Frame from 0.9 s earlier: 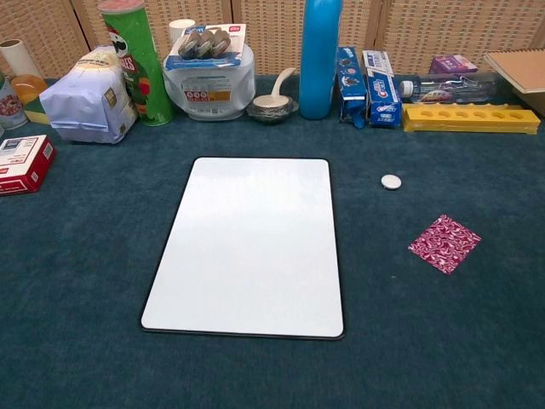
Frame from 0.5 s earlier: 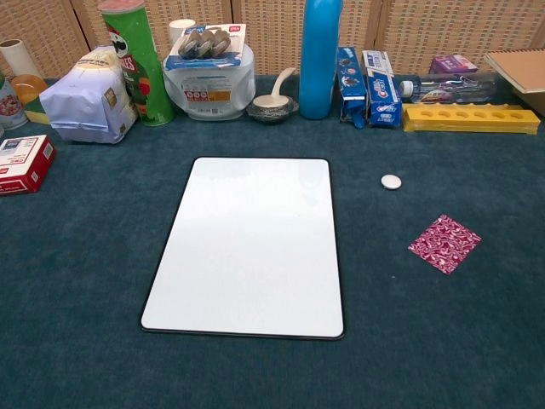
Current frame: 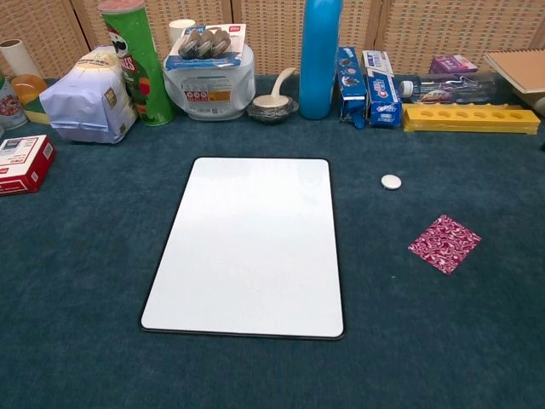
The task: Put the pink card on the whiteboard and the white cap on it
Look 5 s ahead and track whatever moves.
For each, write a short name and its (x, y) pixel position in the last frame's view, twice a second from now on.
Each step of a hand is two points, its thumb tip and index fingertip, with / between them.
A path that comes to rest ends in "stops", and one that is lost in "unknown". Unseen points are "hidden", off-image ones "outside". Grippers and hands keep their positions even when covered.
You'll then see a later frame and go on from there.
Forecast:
pink patterned card: (445, 244) (445, 244) (445, 244) (445, 244) (450, 248) (456, 253) (446, 245) (364, 227) (284, 215) (279, 223) (281, 225)
silver and black robot hand: outside (508, 263)/(433, 198) (487, 268)/(418, 216) (479, 268)/(416, 221) (478, 268)/(427, 232) (479, 268)/(437, 235) (469, 258)/(428, 227) (386, 241)/(350, 208) (304, 230)/(277, 197) (320, 197)/(282, 135) (389, 175)/(364, 133)

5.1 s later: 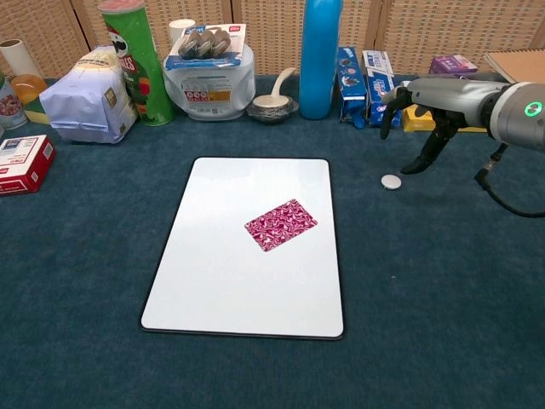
round white cap: (391, 181) (391, 181) (391, 181) (391, 181) (390, 181) (381, 180) (346, 179) (301, 202) (283, 216) (283, 218) (283, 221)
silver and black robot hand: (404, 171)/(383, 136) (394, 185)/(383, 157) (392, 187)/(383, 164) (399, 190)/(391, 169) (395, 192)/(389, 172) (386, 191)/(380, 171) (352, 191)/(345, 170) (308, 214)/(300, 192) (288, 228)/(282, 206) (287, 222)/(279, 195) (309, 189)/(283, 134)

